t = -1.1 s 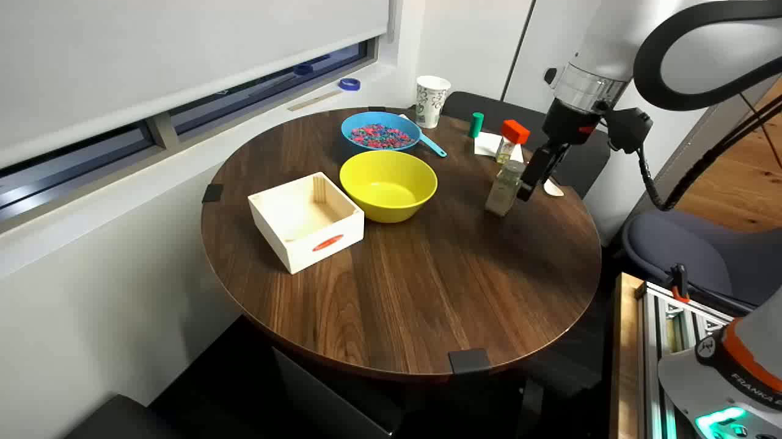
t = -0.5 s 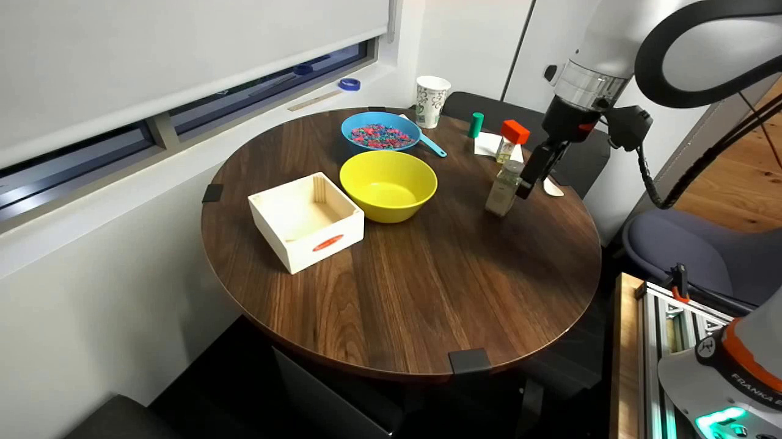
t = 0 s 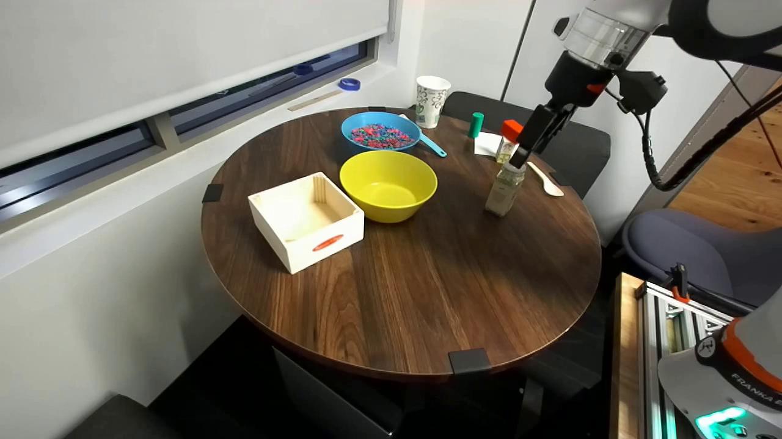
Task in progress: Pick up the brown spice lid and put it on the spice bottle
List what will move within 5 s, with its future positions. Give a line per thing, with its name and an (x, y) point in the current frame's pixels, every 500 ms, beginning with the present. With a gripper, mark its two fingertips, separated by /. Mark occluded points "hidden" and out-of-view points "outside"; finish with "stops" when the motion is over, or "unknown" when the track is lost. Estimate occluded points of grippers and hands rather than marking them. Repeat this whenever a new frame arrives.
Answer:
gripper: (535, 151)/(515, 165) (549, 133)/(515, 136) (557, 152)/(518, 151) (548, 170)/(510, 167) (540, 177)/(502, 173) (538, 180)/(499, 179) (531, 184)/(493, 183) (524, 190)/(497, 189) (519, 189)/(499, 189) (518, 188)/(498, 188) (520, 173)/(500, 174)

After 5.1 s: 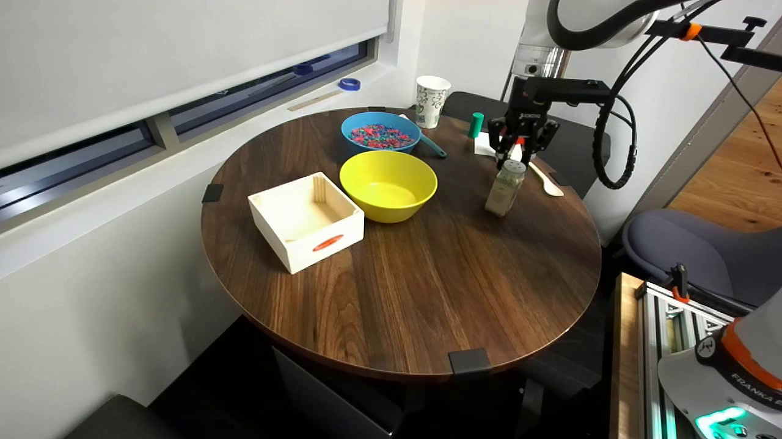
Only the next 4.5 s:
brown spice lid: (510, 165) (515, 143) (516, 147) (516, 152) (517, 157) (517, 159) (517, 160) stops
gripper: (521, 170)/(502, 171) (529, 145)/(510, 146) (534, 139)/(515, 142) (530, 149)/(511, 152) (531, 159)/(513, 162) (531, 162)/(512, 166) (531, 162)/(513, 166) (531, 162)/(512, 165) (529, 167)/(510, 168) (533, 165)/(505, 167)

